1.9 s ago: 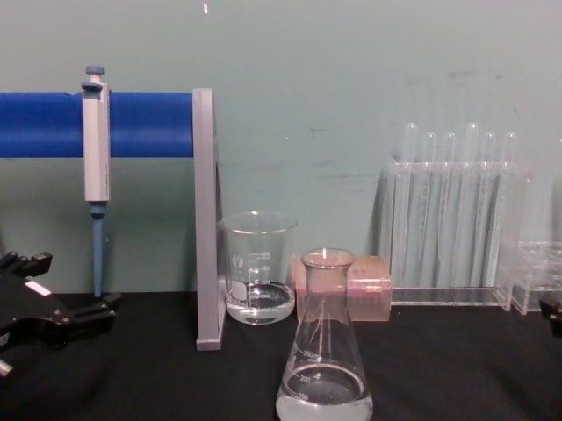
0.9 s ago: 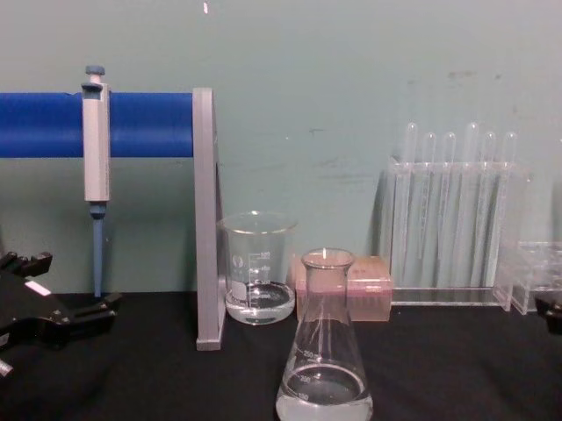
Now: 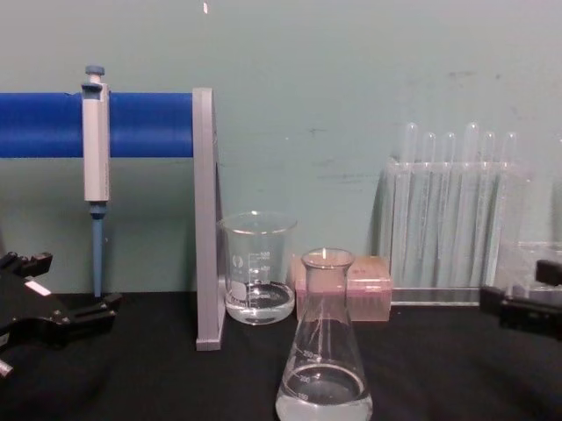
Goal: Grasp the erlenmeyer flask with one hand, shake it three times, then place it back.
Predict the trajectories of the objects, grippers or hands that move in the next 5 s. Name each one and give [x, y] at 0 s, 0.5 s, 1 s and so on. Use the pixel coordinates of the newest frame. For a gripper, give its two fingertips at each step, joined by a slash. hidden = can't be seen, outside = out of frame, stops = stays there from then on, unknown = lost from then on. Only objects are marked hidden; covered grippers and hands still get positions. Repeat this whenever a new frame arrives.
glass erlenmeyer flask: [325, 344] [325, 344] [325, 344] [325, 344] [325, 344] [325, 343] [328, 341] [330, 339] [335, 332] [357, 271] [376, 218]
robot's right gripper: [483, 296]/[539, 269] [416, 306]/[469, 276] [348, 304]/[400, 275] [302, 296]/[354, 267] [280, 294]/[334, 265] [276, 293]/[329, 264] [283, 288]/[322, 267] [291, 284]/[315, 271] [301, 267]/[325, 255] [322, 203]/[347, 192] [344, 145]/[371, 137]

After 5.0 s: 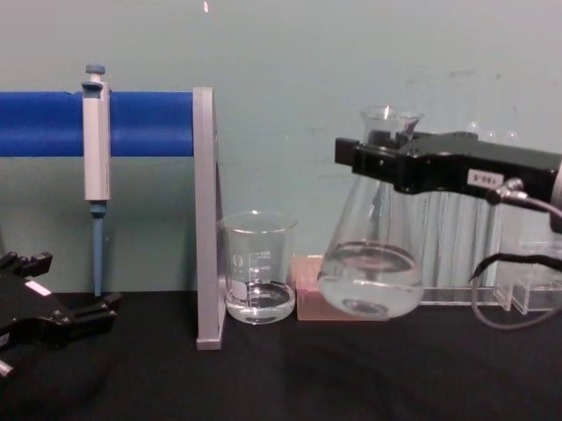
glass erlenmeyer flask: [376, 218] [380, 215] [361, 223] [319, 248] [284, 277] [278, 293] [275, 302] [317, 258] [367, 230] [420, 225] [456, 225]
robot's right gripper: [344, 145]/[371, 137] [353, 136]/[380, 128] [332, 144]/[358, 135] [277, 166]/[301, 153] [236, 188]/[259, 169] [223, 206]/[244, 182] [219, 215]/[239, 189] [263, 167]/[288, 153] [338, 157]/[365, 147] [399, 157]/[429, 149] [449, 158]/[482, 153]

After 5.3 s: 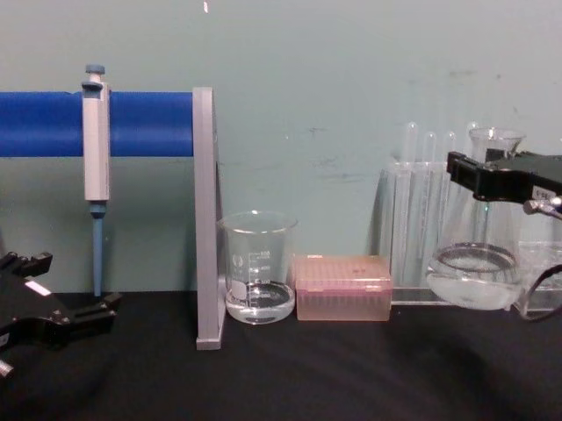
glass erlenmeyer flask: [479, 225] [450, 228] [384, 241] [322, 267] [292, 303] [286, 321] [286, 324] [297, 318] [349, 278] [401, 238] [437, 230]
robot's right gripper: [458, 159]/[490, 154] [432, 161]/[463, 156] [353, 165]/[382, 157] [279, 190]/[304, 175] [244, 217]/[263, 195] [234, 237]/[249, 208] [232, 254]/[244, 221] [240, 228]/[256, 202] [301, 174]/[325, 162] [370, 163]/[397, 155] [434, 165]/[465, 159]

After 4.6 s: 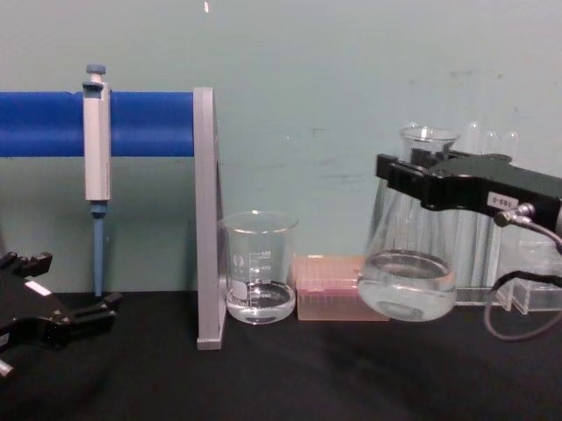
glass erlenmeyer flask: [411, 230] [444, 231] [477, 231] [450, 241] [407, 253] [365, 265] [348, 274] [337, 282] [326, 289] [311, 307] [307, 319]
robot's right gripper: [384, 162]/[412, 154] [444, 165]/[475, 160] [465, 166]/[497, 162] [432, 166]/[463, 161] [373, 175]/[401, 166] [323, 193]/[347, 179] [314, 196]/[337, 180] [311, 197]/[334, 182] [288, 222]/[311, 207] [274, 242]/[297, 228] [272, 266]/[295, 253]

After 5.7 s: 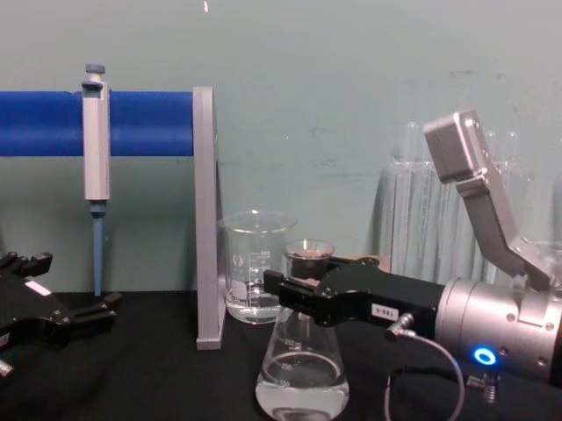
robot's right gripper: [269, 274]/[290, 261] [268, 277]/[289, 263] [261, 280]/[295, 260] [255, 286]/[303, 256] [276, 290]/[324, 260] [347, 287]/[394, 257] [414, 247]/[469, 227] [437, 269]/[500, 254] [434, 295]/[497, 278] stops

